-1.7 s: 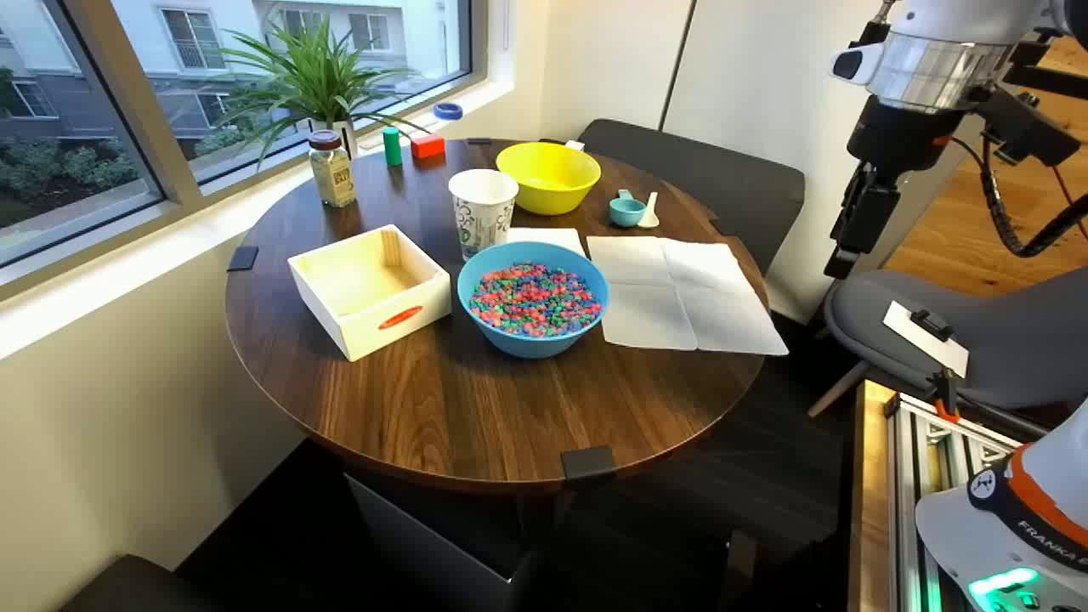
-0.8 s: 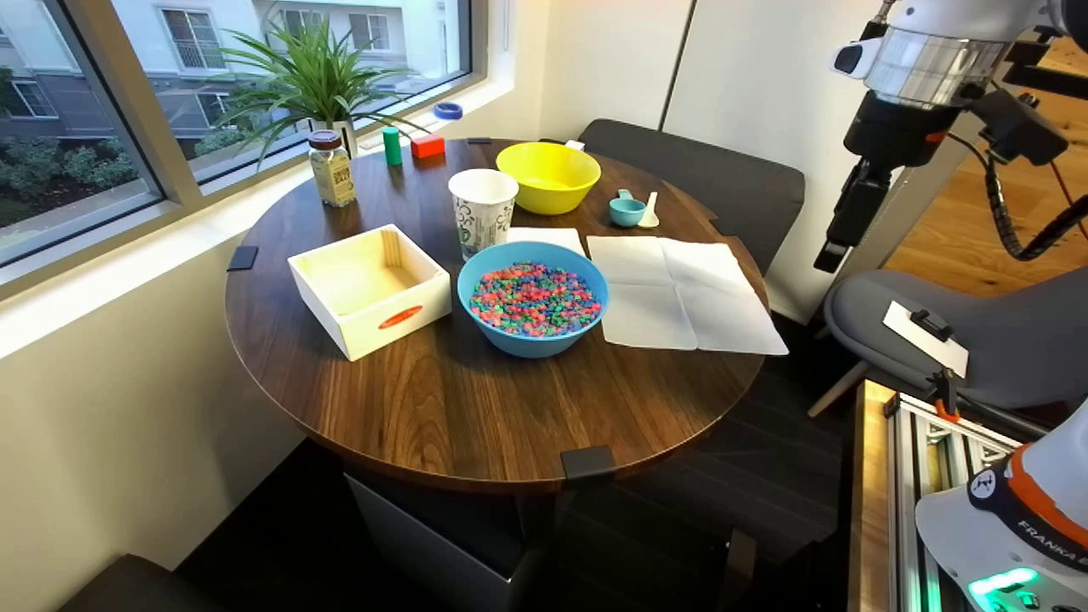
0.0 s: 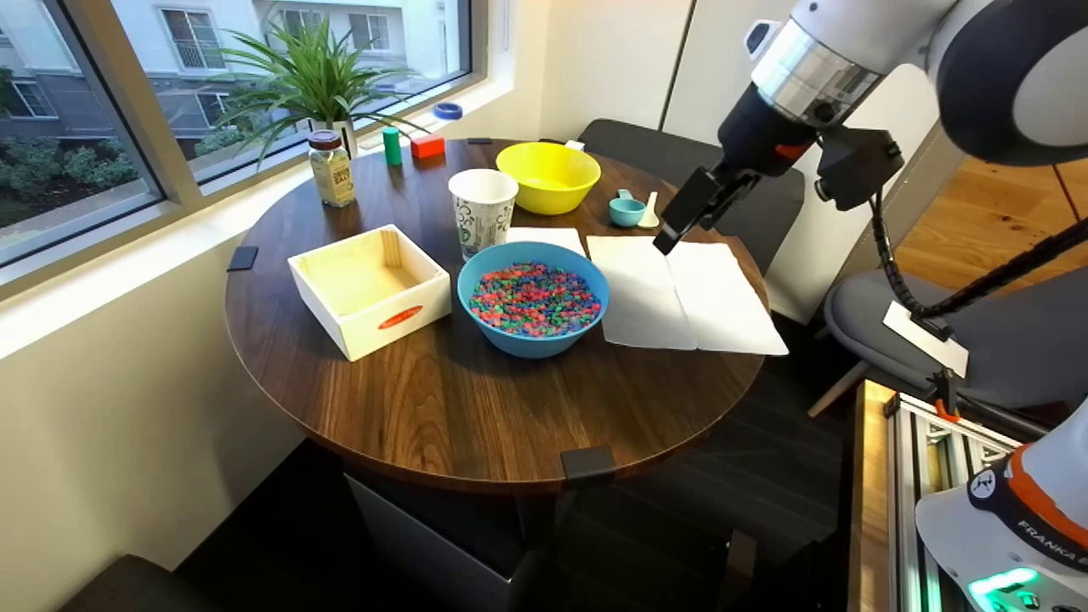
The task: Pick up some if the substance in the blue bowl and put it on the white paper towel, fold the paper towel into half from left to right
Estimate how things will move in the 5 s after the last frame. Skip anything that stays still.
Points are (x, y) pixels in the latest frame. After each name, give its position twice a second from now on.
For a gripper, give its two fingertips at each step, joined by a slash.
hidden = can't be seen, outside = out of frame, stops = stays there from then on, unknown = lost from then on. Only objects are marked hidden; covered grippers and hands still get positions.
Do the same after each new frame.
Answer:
gripper: (702, 224)/(664, 247) (651, 247)/(611, 274) (650, 245)/(610, 272) (640, 235)/(599, 263) (608, 248)/(568, 280) (589, 267)/(549, 302) (580, 270)/(539, 303) (575, 278)/(534, 311) (564, 289)/(537, 311) (549, 297)/(544, 301) (546, 295)/(541, 299)

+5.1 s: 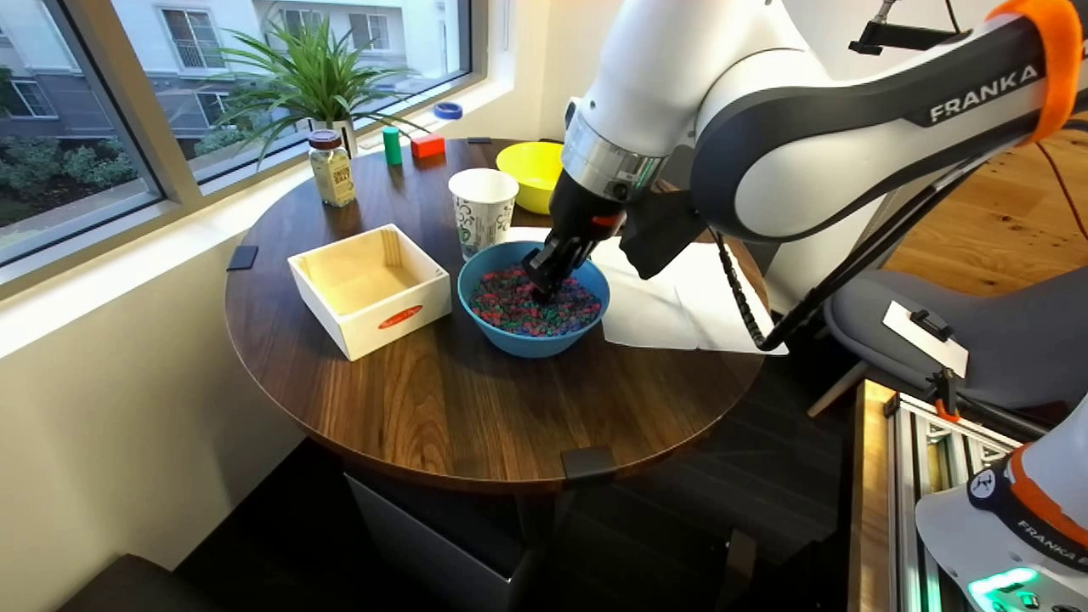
pinch of colorful beads: (539, 299) (537, 285) (546, 264) (611, 252) (665, 244) (674, 243) (676, 243) (675, 253) (675, 269) (675, 281) (677, 286)
gripper: (545, 294)/(541, 298) (543, 281)/(538, 284) (551, 257)/(546, 260) (615, 246)/(610, 249) (669, 238)/(665, 242) (685, 235)/(681, 239) (688, 230)/(684, 233) (679, 249)/(675, 252) (679, 268)/(675, 270) (680, 277)/(676, 280) (682, 278)/(676, 283)

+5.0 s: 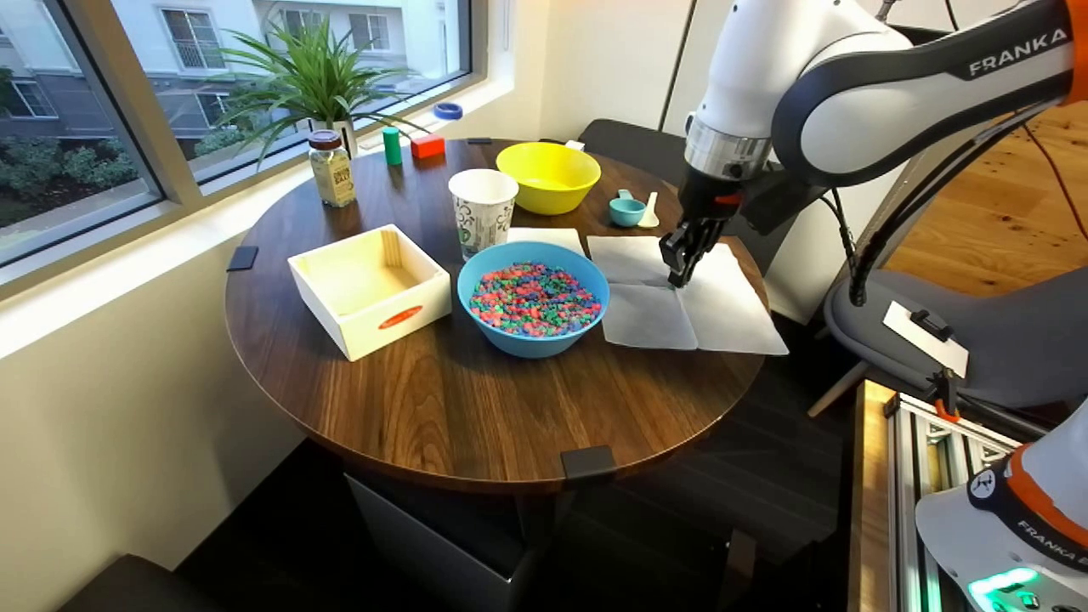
gripper: (682, 278)/(676, 283) (692, 266)/(666, 285) (692, 258)/(661, 288) (715, 274)/(693, 315) (722, 280)/(709, 327) (721, 290)/(712, 339) (749, 310)/(755, 367) (754, 308)/(771, 369) (710, 305)/(723, 365) (698, 301)/(707, 358) (694, 312)/(701, 355)

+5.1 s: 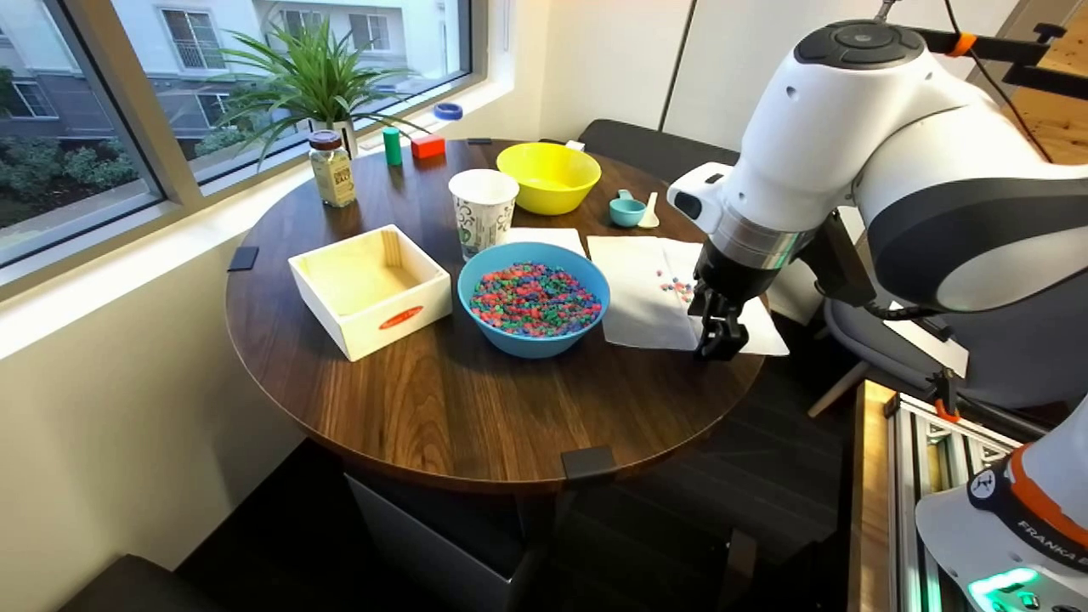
white paper towel: (680, 296) (678, 291) (677, 286) (677, 286) (677, 284) (678, 280) (675, 270) (675, 279) stops
gripper: (694, 313)/(700, 355) (693, 327)/(696, 343) (694, 334)/(694, 336) (694, 334)/(694, 335) (692, 329)/(692, 330) (692, 316)/(692, 317) (686, 288)/(686, 289) (669, 291)/(669, 292) (679, 295)/(681, 316) (684, 285)/(691, 334) (684, 292)/(689, 332)

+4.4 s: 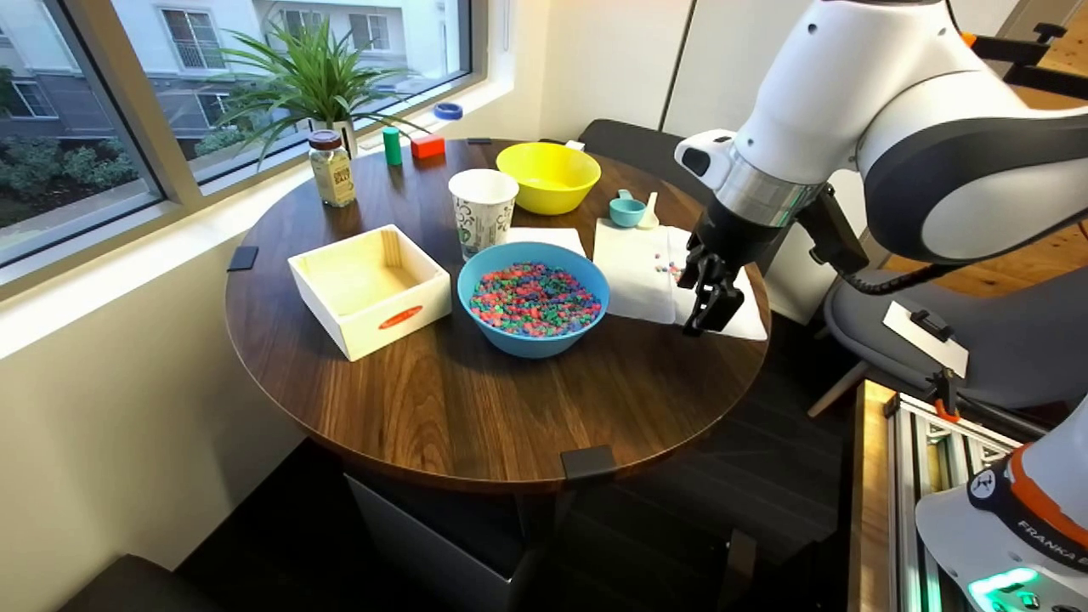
gripper: (683, 288)/(689, 331) (684, 290)/(690, 335) (683, 300)/(686, 323) (680, 295)/(683, 324) (677, 294)/(680, 323) (672, 296)/(674, 323) (669, 296)/(671, 324) (665, 294)/(668, 324) (663, 304)/(664, 320) (663, 313)/(663, 314) (655, 330)/(655, 330)

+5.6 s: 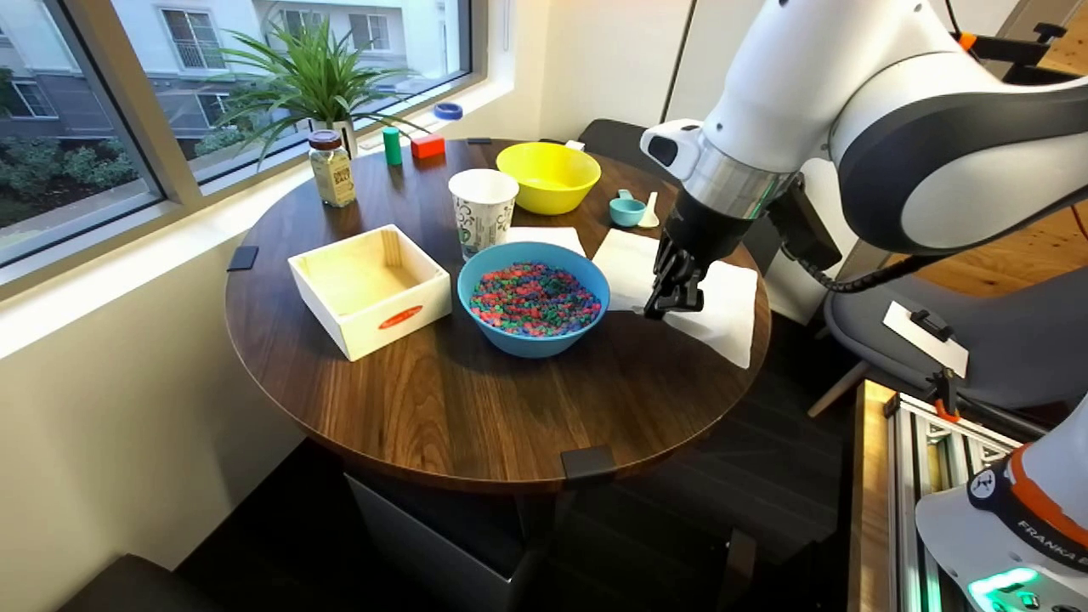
white paper towel: (677, 291) (678, 279) (677, 270) (677, 264) (668, 262) (652, 275) (651, 270) (656, 268) (658, 270) (660, 272) (670, 280)
gripper: (652, 314)/(652, 314) (664, 293)/(664, 294) (676, 271)/(676, 271) (680, 247)/(680, 247) (663, 242)/(663, 242) (651, 253)/(651, 253) (660, 232)/(660, 232) (662, 238)/(662, 239) (663, 245)/(663, 245) (666, 246)/(666, 246) (678, 250)/(678, 250)

